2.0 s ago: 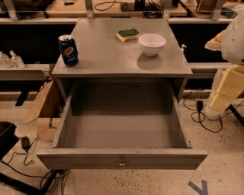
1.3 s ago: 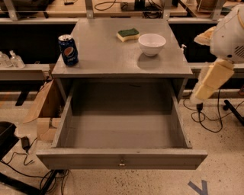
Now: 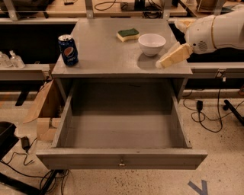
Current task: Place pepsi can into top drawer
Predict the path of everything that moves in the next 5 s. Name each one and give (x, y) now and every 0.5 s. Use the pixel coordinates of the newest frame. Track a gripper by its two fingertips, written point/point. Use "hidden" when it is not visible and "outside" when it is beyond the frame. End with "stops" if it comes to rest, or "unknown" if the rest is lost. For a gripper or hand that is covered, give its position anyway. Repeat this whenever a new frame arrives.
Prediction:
robot gripper: (158, 65)/(176, 22) (133, 61)/(151, 23) (109, 58)/(126, 23) (90, 56)/(108, 24) (82, 57)/(101, 27) (74, 56)/(93, 28) (64, 56)/(84, 29) (55, 54)/(72, 34) (53, 51)/(63, 38) (53, 50)/(62, 39) (53, 51)/(62, 40)

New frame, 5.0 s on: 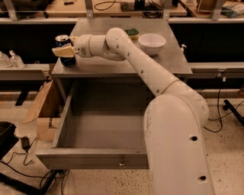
blue pepsi can: (65, 51) (65, 51) (65, 51) (65, 51) (65, 51) (64, 50) (64, 50) (64, 50) (64, 50) (62, 50) (62, 46)
robot gripper: (53, 51)/(62, 40) (53, 51)/(62, 40) (53, 51)/(62, 40) (53, 51)/(62, 40) (53, 51)/(61, 40) (52, 51)/(61, 40) (52, 51)/(62, 40) (50, 58)/(68, 37) (48, 58)/(66, 37) (48, 54)/(60, 41) (48, 48)/(58, 37)

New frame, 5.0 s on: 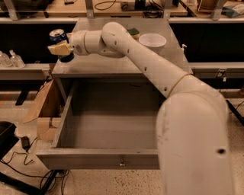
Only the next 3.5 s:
blue pepsi can: (62, 46) (62, 47) (74, 63) (87, 78) (88, 88) (94, 109) (96, 120) (96, 121)
robot gripper: (48, 48)/(58, 37) (47, 50)/(57, 37) (60, 67)/(69, 52) (74, 84)/(82, 67) (76, 93)/(84, 77) (83, 113)/(90, 98) (86, 126)/(93, 109) (85, 127)/(92, 110)

